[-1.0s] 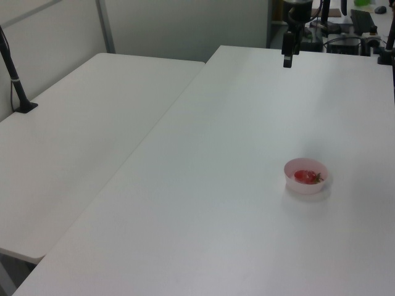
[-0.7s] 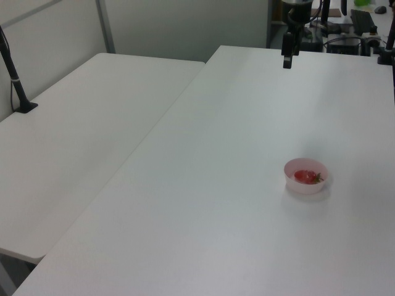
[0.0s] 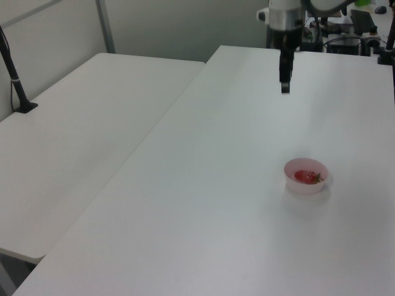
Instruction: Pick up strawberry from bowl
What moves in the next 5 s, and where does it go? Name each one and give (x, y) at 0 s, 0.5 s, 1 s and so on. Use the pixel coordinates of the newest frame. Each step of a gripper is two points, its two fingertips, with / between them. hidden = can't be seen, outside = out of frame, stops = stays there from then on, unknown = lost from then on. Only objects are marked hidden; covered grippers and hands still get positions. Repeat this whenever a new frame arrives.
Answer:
pink bowl: (306, 176) (306, 176) (306, 176) (308, 176) (309, 174) (316, 177) (317, 178) (317, 178) (317, 177) (315, 176) (311, 176)
gripper: (288, 78)/(285, 92) (299, 129)/(304, 147) (304, 152)/(311, 168) (301, 164)/(308, 181) (299, 163)/(306, 180) (297, 149)/(303, 166) (311, 161)/(319, 178) (318, 165)/(326, 181) (321, 172)/(328, 184) (321, 173)/(324, 180) (311, 145)/(314, 151)

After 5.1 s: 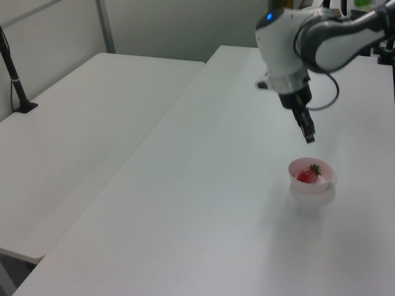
red strawberry: (308, 175) (308, 175) (308, 175) (308, 175) (308, 175) (309, 173) (308, 170) (301, 146) (298, 118) (299, 122) (295, 123)
gripper: (308, 136)/(311, 142) (308, 138)/(313, 147) (307, 160)/(314, 170) (307, 160)/(319, 176) (309, 165)/(319, 179) (314, 170)/(320, 178) (313, 169)/(319, 176) (306, 145)/(312, 152) (304, 118)/(307, 124) (305, 122)/(307, 128) (288, 81)/(281, 97)

